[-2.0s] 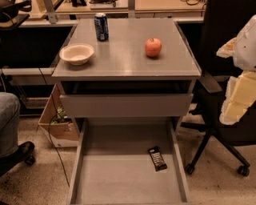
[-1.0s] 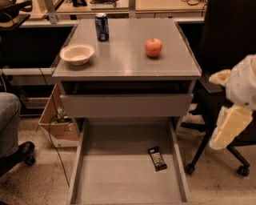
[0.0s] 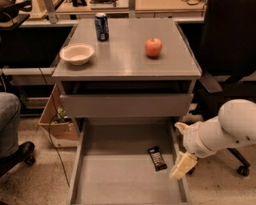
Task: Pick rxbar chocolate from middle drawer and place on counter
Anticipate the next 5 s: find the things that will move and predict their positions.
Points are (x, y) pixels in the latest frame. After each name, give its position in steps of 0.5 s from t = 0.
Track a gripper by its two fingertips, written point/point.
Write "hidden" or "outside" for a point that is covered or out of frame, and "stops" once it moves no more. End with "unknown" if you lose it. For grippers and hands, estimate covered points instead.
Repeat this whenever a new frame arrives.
white robot gripper with yellow fingers: (172, 177)/(175, 125) (171, 177)/(174, 125) (162, 174)/(168, 127) (152, 170)/(162, 128) (146, 166)/(158, 129) (143, 167)/(155, 131) (138, 171)/(150, 136) (141, 171)/(153, 139) (144, 173)/(156, 143) (146, 173)/(159, 147) (148, 168)/(158, 149)

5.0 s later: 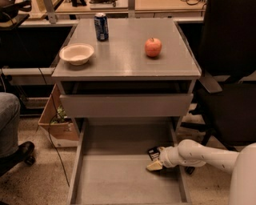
black rxbar chocolate bar: (157, 158) (155, 165) (154, 167) stops
white robot gripper with yellow fingers: (148, 168)/(158, 149) (149, 160)/(152, 154) (150, 156)/(150, 153) (150, 153)/(152, 150) (152, 152)/(153, 149) (147, 159)/(153, 146) (144, 169)/(157, 140) (145, 178)/(156, 146) (145, 177)/(155, 150) (144, 173)/(152, 154) (145, 169)/(149, 159)

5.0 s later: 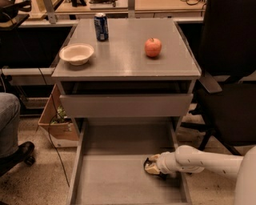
black rxbar chocolate bar: (156, 169) (160, 161) (169, 153) (180, 145) (187, 135) (191, 122) (194, 103) (191, 82) (186, 64) (178, 55) (168, 54)
white robot gripper with yellow fingers: (145, 169)/(149, 159) (150, 161)/(154, 150) (159, 152)/(163, 142) (170, 142)/(174, 133) (176, 133)/(180, 122) (180, 120)/(183, 109) (184, 101)/(188, 90) (180, 80)/(183, 68) (175, 61)/(179, 50) (168, 52)/(172, 42) (158, 52)/(162, 41)

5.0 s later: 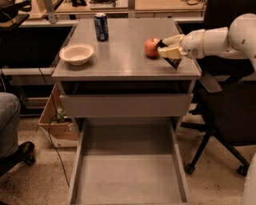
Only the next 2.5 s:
black rxbar chocolate bar: (168, 54) (162, 59) (158, 66) stops
white robot gripper with yellow fingers: (158, 52)/(162, 41) (152, 56)/(157, 43) (146, 65)/(154, 44) (154, 69)/(164, 36) (168, 67)/(176, 34) (190, 67)/(198, 31)

